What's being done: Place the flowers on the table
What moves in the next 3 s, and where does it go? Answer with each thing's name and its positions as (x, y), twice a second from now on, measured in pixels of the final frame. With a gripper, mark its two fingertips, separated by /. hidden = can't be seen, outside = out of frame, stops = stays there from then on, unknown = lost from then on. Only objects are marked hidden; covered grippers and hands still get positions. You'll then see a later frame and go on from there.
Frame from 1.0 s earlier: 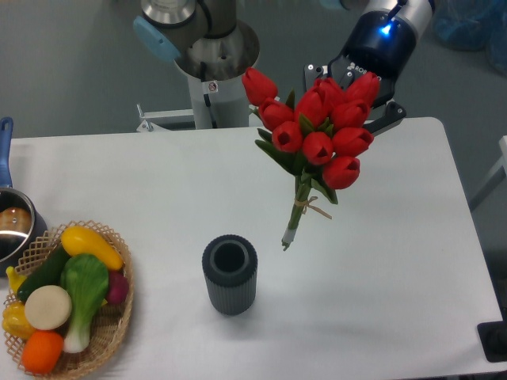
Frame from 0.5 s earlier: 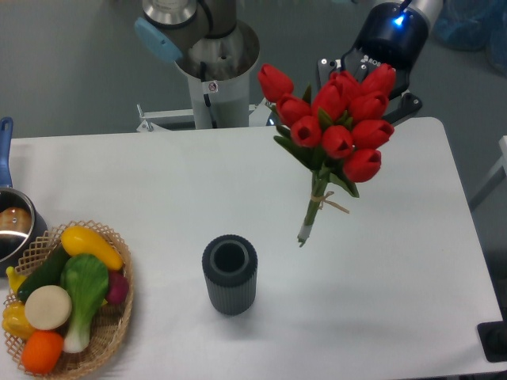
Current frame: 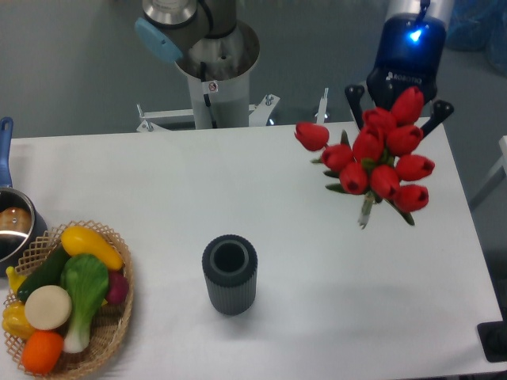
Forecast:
red tulip bouquet: (375, 158) (354, 197) (344, 223) (339, 236) (333, 246) (330, 254) (330, 254)
gripper: (389, 183)/(373, 179) (378, 204)/(362, 201) (368, 220)/(355, 214) (364, 231)/(352, 225) (352, 241)/(340, 235) (359, 248)/(335, 234) (397, 240)/(355, 224)

